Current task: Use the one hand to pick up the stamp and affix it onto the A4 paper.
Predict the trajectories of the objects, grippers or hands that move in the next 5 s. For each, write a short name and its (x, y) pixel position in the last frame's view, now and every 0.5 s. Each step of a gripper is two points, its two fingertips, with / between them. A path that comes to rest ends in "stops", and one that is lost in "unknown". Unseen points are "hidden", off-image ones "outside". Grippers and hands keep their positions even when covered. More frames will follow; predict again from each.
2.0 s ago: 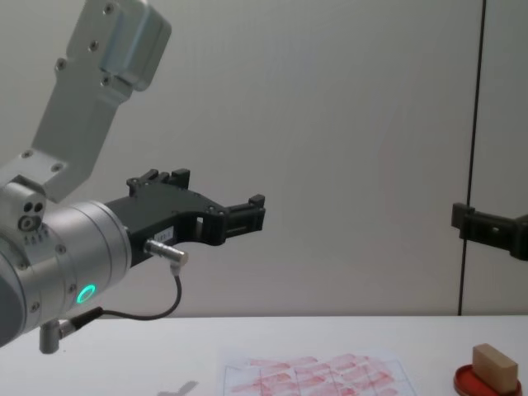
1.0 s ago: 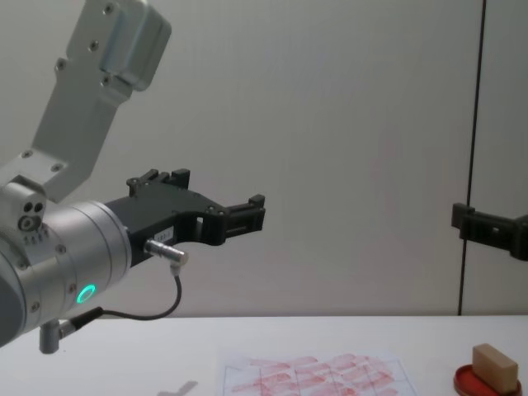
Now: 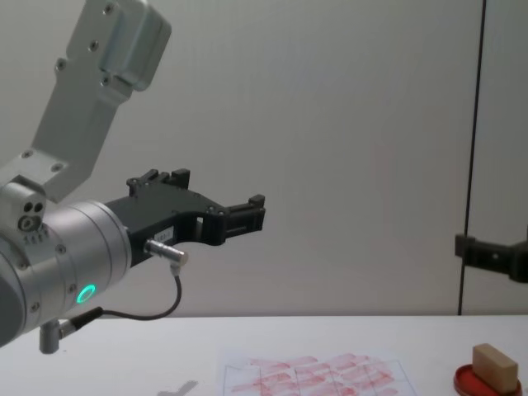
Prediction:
tan rectangular stamp: (495, 369) (495, 369) (495, 369) (495, 369) (495, 369) (493, 371) (497, 375) (491, 343) (459, 306) (404, 320) (360, 368)
right gripper: (460, 245)/(526, 231) (462, 283)/(526, 268) (465, 321)/(526, 305) (466, 351)/(526, 336) (470, 361)/(507, 351) (478, 366)/(499, 361) (483, 371)/(504, 366) (478, 337)/(500, 332) (447, 299)/(469, 293) (394, 316)/(416, 307) (348, 366)/(371, 356)

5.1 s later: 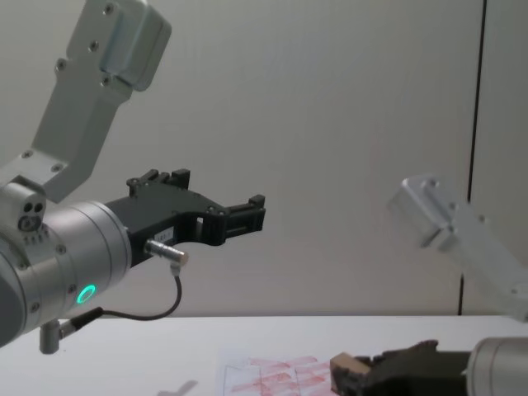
tan rectangular stamp: (351, 377) (341, 394) (340, 394) (341, 394) (338, 384) (362, 349) (425, 305) (468, 291) (482, 325) (494, 354) (493, 364)
right gripper: (339, 376)/(361, 365) (329, 394)/(351, 394) (329, 394)/(350, 394) (329, 394)/(351, 394) (327, 386)/(351, 382) (350, 352)/(376, 344) (412, 305)/(436, 298) (455, 291)/(479, 284) (469, 324)/(493, 318) (477, 350)/(506, 343) (461, 336)/(513, 322)

